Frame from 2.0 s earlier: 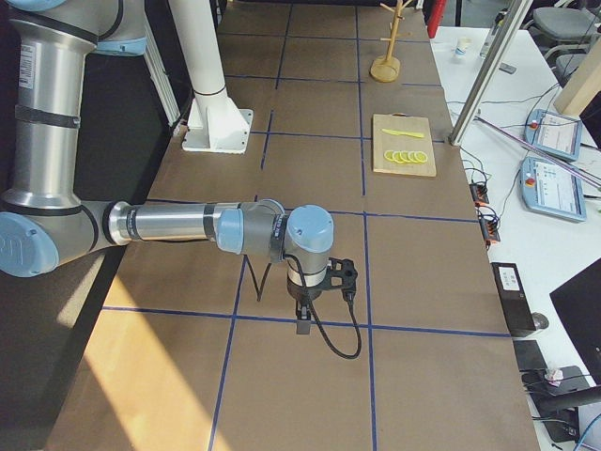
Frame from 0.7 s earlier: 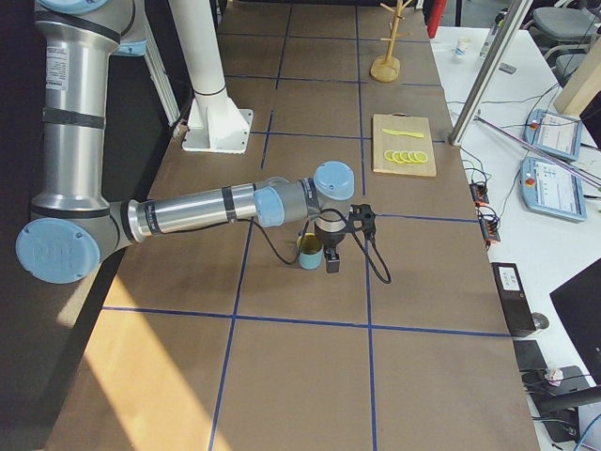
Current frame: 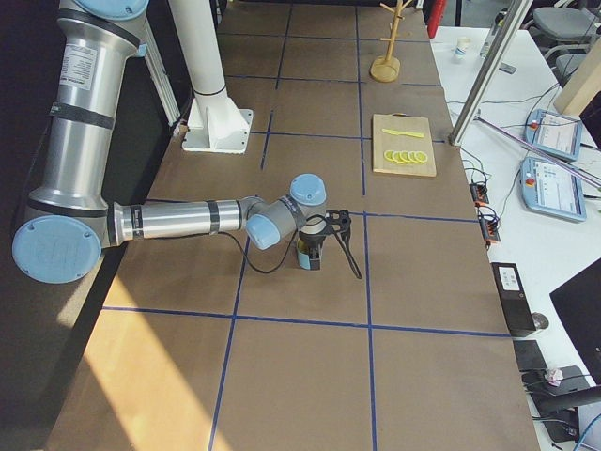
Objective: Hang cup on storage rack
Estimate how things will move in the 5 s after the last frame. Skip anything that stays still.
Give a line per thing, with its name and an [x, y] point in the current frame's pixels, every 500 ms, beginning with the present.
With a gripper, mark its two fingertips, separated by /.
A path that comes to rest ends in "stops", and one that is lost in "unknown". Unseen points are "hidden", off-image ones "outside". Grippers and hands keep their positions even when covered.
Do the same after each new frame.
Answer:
blue cup with yellow interior: [310, 252] [310, 252] [310, 247] [311, 238] [313, 215] [319, 166] [324, 122] [322, 124] stops
robot's right gripper: [316, 241]/[317, 266] [310, 259]/[312, 284] [311, 257]/[311, 267] [311, 248]/[311, 249] [329, 196]/[330, 197] [330, 151]/[330, 152] [324, 131]/[324, 131] [320, 131]/[320, 133] [323, 119]/[322, 132] [331, 103]/[331, 118] [361, 130]/[365, 148]

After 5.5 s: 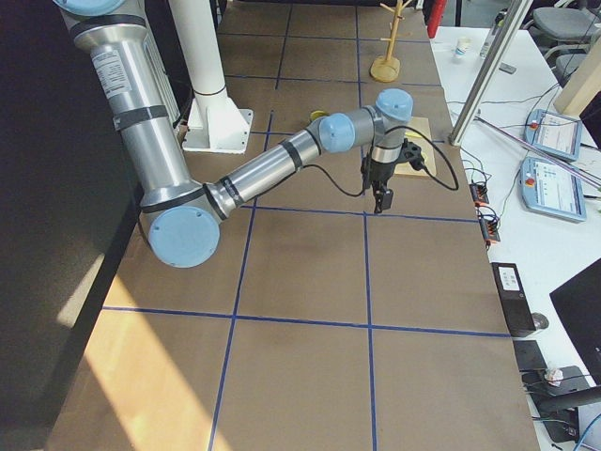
blue cup with yellow interior: [320, 126] [320, 126] [320, 126] [320, 126] [320, 126] [320, 126] [320, 126] [320, 126] [326, 117] [333, 105] [341, 92]
robot's left gripper: outside outside outside [350, 21]/[337, 27] [342, 59]/[326, 64] [325, 91]/[308, 97] [320, 112]/[303, 118] [319, 119]/[302, 126] [315, 124]/[307, 128] [314, 121]/[310, 123] [325, 101]/[322, 100]
robot's right gripper: [366, 192]/[377, 214] [324, 267]/[333, 297] [298, 293]/[300, 326] [300, 292]/[303, 325] stops

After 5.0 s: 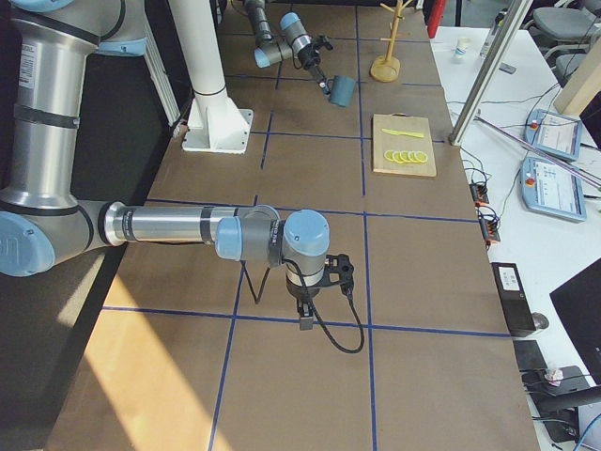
blue cup with yellow interior: [342, 91] [375, 60] [407, 30] [417, 18] [416, 16] [409, 18] [404, 21] [401, 24] stops
robot's left gripper: [327, 98]/[326, 97] [362, 66]/[363, 63] [397, 33]/[400, 28] [414, 15]/[416, 10] [410, 12]/[412, 6] [403, 14]/[405, 9] [397, 20]/[399, 15] [391, 27]/[399, 9] [385, 22]/[394, 1] [367, 19]/outside [357, 21]/[359, 6]

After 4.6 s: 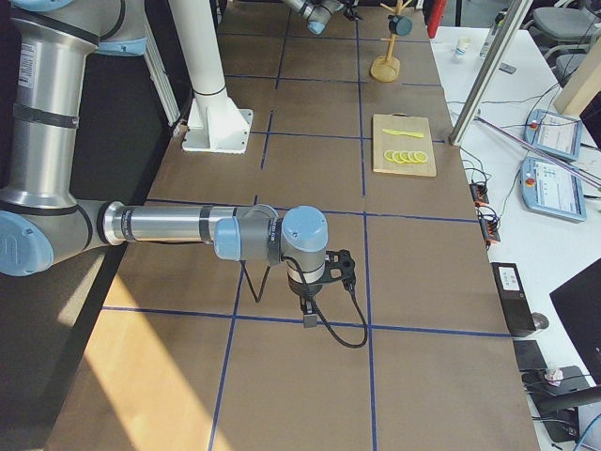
robot's left gripper: [363, 19]/outside [357, 21]/[356, 10] [362, 13]/[354, 15] outside/[357, 8] outside outside outside outside stops

